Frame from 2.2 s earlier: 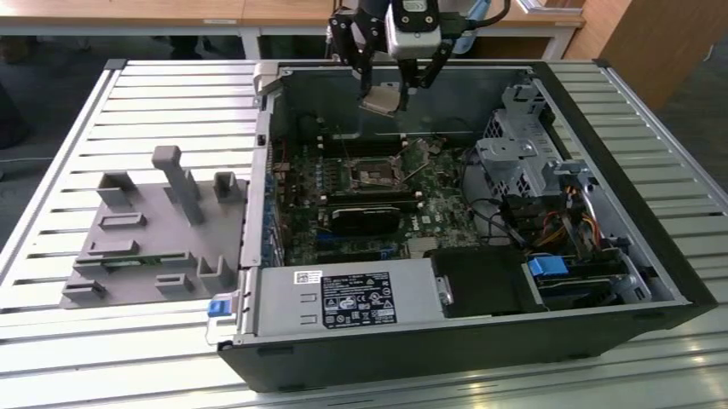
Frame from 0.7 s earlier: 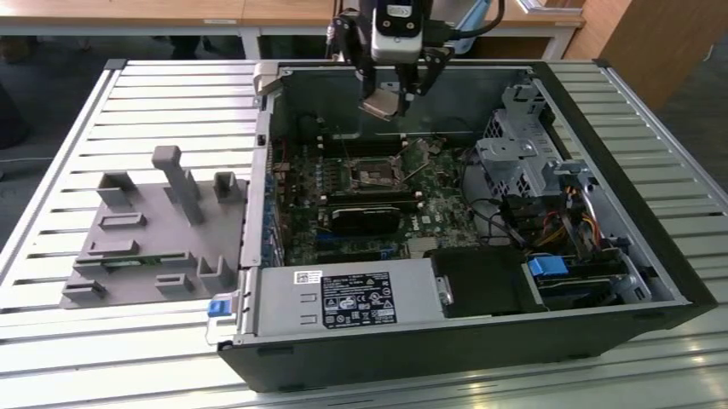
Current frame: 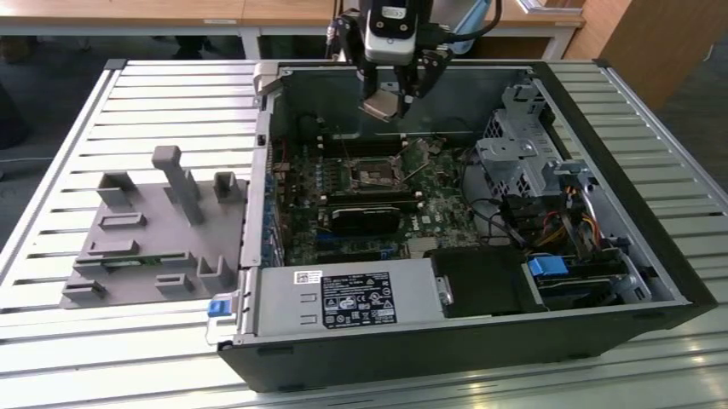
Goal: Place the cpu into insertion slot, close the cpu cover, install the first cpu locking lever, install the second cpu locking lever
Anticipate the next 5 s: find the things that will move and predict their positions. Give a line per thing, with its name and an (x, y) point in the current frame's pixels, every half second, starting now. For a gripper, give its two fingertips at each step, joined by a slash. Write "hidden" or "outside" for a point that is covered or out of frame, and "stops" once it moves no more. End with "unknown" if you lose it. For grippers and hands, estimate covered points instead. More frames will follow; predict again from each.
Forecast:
gripper: (399, 119)/(371, 104) (399, 120)/(372, 105) (399, 121)/(373, 105) (399, 122)/(373, 106) (399, 124)/(374, 106) (398, 125)/(375, 107) (398, 127)/(376, 108) (397, 129)/(378, 109) stops

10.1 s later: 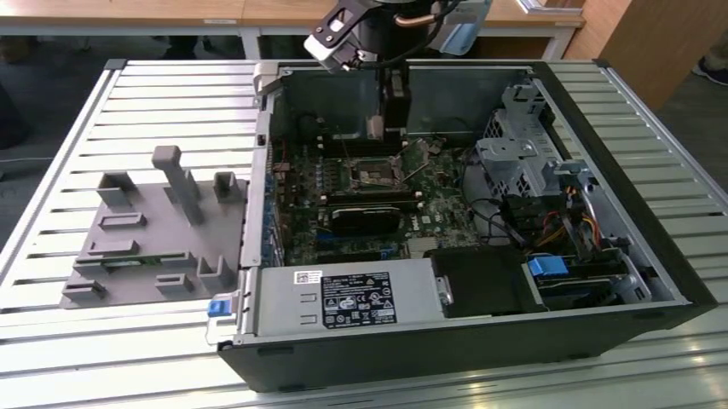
silver square CPU: (381, 127) (380, 129) (380, 130) (380, 131) (379, 135) (379, 137) (378, 139) (377, 142) (377, 144) stops
gripper: (389, 147)/(386, 125) (390, 148)/(385, 126) (390, 149)/(384, 127) (389, 150)/(384, 128) (389, 152)/(383, 131) (388, 155)/(382, 134) (386, 157)/(381, 136) (385, 159)/(380, 138) (384, 161)/(379, 140) stops

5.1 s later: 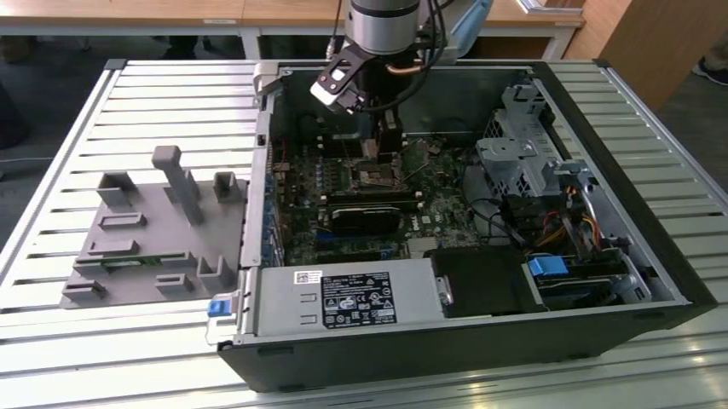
silver square CPU: (375, 149) (375, 150) (375, 152) (375, 153) (374, 154) (374, 157) (374, 159) (373, 162) stops
gripper: (383, 165)/(378, 145) (382, 166)/(378, 146) (382, 168)/(377, 148) (382, 170)/(377, 149) (382, 171)/(377, 151) (381, 173)/(377, 153) (381, 175)/(376, 155) (380, 178)/(376, 158) stops

